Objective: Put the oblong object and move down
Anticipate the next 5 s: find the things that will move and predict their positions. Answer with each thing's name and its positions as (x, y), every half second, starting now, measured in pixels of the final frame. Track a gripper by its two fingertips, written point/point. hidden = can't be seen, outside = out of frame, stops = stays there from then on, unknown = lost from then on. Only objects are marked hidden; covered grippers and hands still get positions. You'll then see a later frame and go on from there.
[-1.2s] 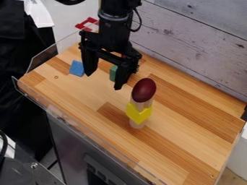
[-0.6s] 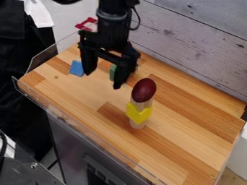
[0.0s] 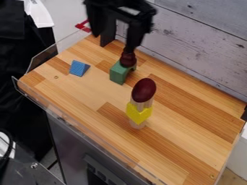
dark red wooden egg: (144, 90) (144, 90) (144, 90) (144, 90) (144, 90) (144, 90) (143, 90) (143, 90) (141, 83) (129, 77) (111, 72)
black robot gripper: (96, 36)/(129, 52) (119, 47)/(151, 63) (130, 65)/(162, 83) (131, 76)/(163, 93) (130, 82)/(162, 98) (129, 87)/(160, 102) (128, 90)/(155, 103) (129, 92)/(152, 102) (128, 87)/(151, 93) (117, 80)/(140, 86) (100, 75)/(122, 80)

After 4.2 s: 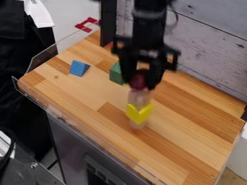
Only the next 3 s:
dark red wooden egg: (140, 80) (122, 75) (104, 70) (86, 64) (96, 70) (98, 79) (100, 81)
black robot gripper: (128, 83)/(151, 89) (110, 78)/(133, 83) (93, 74)/(114, 78) (75, 69)/(96, 72) (85, 74)/(105, 78) (88, 83)/(107, 86) (88, 83)/(110, 86)

